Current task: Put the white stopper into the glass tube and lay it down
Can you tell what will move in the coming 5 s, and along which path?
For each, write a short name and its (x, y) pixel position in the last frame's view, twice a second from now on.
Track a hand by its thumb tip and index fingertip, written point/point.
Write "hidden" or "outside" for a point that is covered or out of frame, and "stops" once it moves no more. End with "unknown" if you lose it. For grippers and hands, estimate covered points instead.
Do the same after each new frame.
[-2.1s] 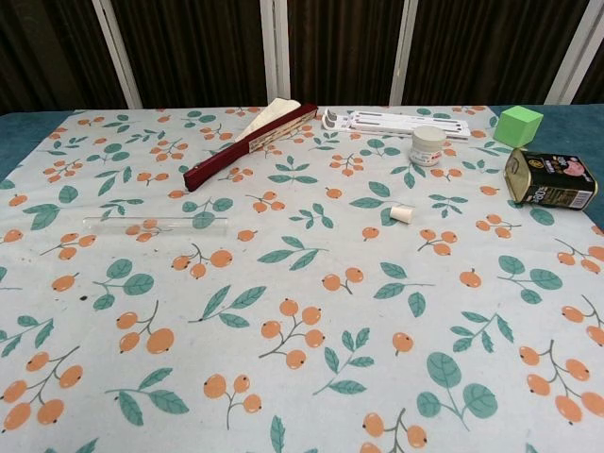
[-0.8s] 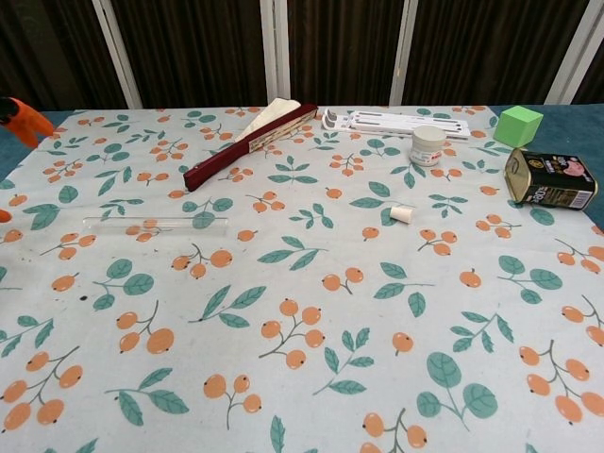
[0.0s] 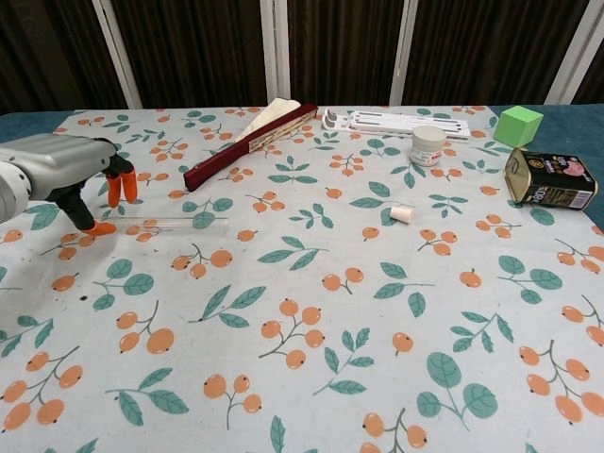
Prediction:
clear glass test tube: (156, 226) (156, 226) (157, 225) (162, 213) (171, 176) (182, 111) (183, 85) (171, 70) (169, 72) (167, 70) (168, 66)
left robot hand: (115, 228)/(113, 206) (121, 234)/(116, 219) (124, 229)/(119, 221) (127, 215)/(122, 208) (135, 183)/(129, 176) (145, 122)/(140, 115) (144, 97)/(140, 90) (131, 84)/(126, 77) (130, 85)/(125, 79) (127, 81)/(122, 75) (127, 77)/(122, 71)
right robot hand: outside outside outside outside outside outside (477, 168)/(469, 131) (412, 205)/(411, 173) (395, 216)/(398, 183) (394, 221)/(398, 172) (406, 219)/(411, 170)

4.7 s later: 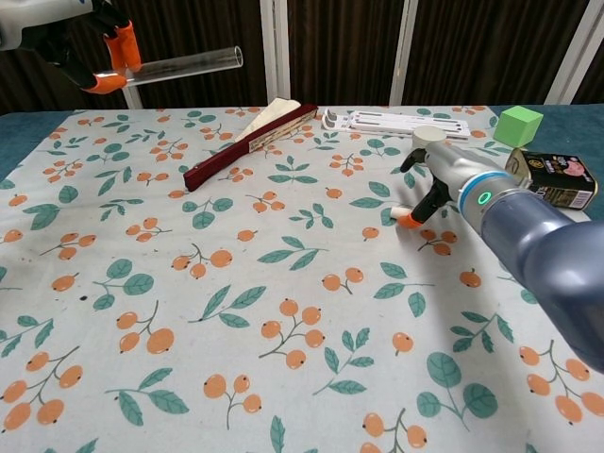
white stopper: (401, 214) (403, 211) (398, 209) (395, 208) (395, 209) (395, 208) (396, 206) (398, 204) (398, 202) (399, 201) (399, 192)
right robot hand: (398, 220)/(403, 171) (412, 218)/(416, 169) (408, 210)/(413, 162) (401, 199)/(406, 148) (392, 202)/(396, 164) (389, 210)/(394, 183) (392, 212)/(396, 186) (396, 210)/(402, 188) (398, 209)/(405, 193) (398, 207)/(404, 193) (398, 199)/(405, 186)

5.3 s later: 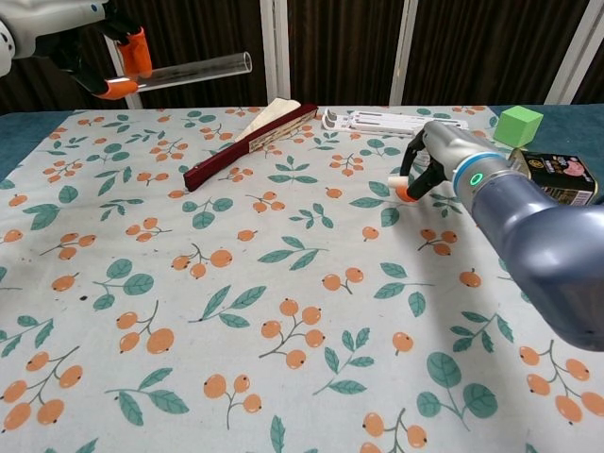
clear glass test tube: (176, 75) (218, 89) (251, 87) (265, 76) (275, 73) (282, 71) (288, 68) (297, 68) (302, 68) stops
white stopper: (398, 182) (426, 120) (453, 60) (458, 32) (445, 12) (425, 3) (407, 3) (399, 7) (395, 8) stops
left robot hand: (137, 85)/(132, 79) (177, 104)/(172, 98) (213, 112)/(206, 108) (232, 109)/(224, 105) (242, 106)/(233, 103) (248, 102)/(239, 99) (254, 98)/(246, 95) (263, 98)/(253, 95) (268, 98)/(259, 95) stops
right robot hand: (397, 190)/(404, 176) (426, 127)/(433, 113) (454, 68)/(461, 50) (458, 40)/(465, 21) (446, 20)/(452, 6) (428, 11)/(432, 0) (413, 10)/(413, 0) (404, 14)/(404, 0) (400, 16)/(400, 0) stops

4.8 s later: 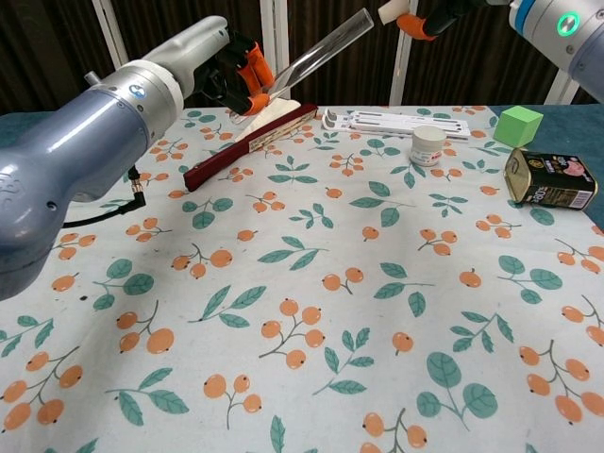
clear glass test tube: (302, 66) (305, 67) (303, 67) (297, 68) (296, 75) (299, 77) (302, 77) (306, 77) (307, 74) (310, 74) (315, 70)
white stopper: (394, 10) (394, 11) (397, 12) (398, 10) (391, 10) (388, 14) (386, 17) (384, 16) (382, 17) (384, 19) (388, 10)
left robot hand: (268, 96)/(260, 94) (271, 97)/(261, 95) (269, 97)/(259, 96) (264, 99)/(254, 98) (263, 106)/(253, 104) (266, 108)/(256, 106) (270, 108)/(260, 106) (274, 106)/(264, 104) (277, 103)/(267, 101) (280, 103)/(269, 101) (287, 100)/(275, 98)

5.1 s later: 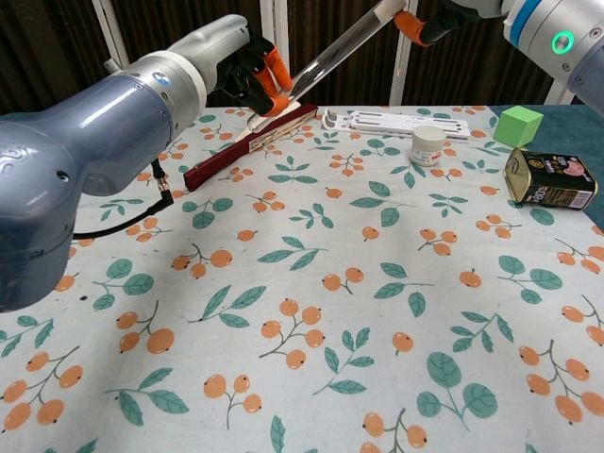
clear glass test tube: (316, 69) (301, 70) (279, 75) (284, 78) (302, 83) (285, 151) (259, 203) (253, 231) (245, 236) stops
white stopper: (389, 8) (376, 12) (353, 20) (359, 23) (381, 29) (362, 129) (332, 193) (326, 237) (324, 231) stops
left robot hand: (288, 99)/(277, 97) (273, 97)/(261, 95) (249, 100)/(240, 98) (253, 105)/(243, 103) (270, 109)/(261, 107) (249, 168)/(239, 164) (223, 213)/(214, 209) (218, 229)/(206, 222) (208, 232)/(208, 190) (145, 180)/(150, 77) outside
right robot hand: (396, 15)/(394, 0) (424, 23)/(418, 0) (455, 32)/(448, 0) (454, 43)/(441, 0) (443, 51)/(422, 0) (455, 56)/(434, 0) (463, 58)/(444, 0) (464, 55)/(445, 0) (481, 59)/(462, 0) (551, 93)/(552, 0) outside

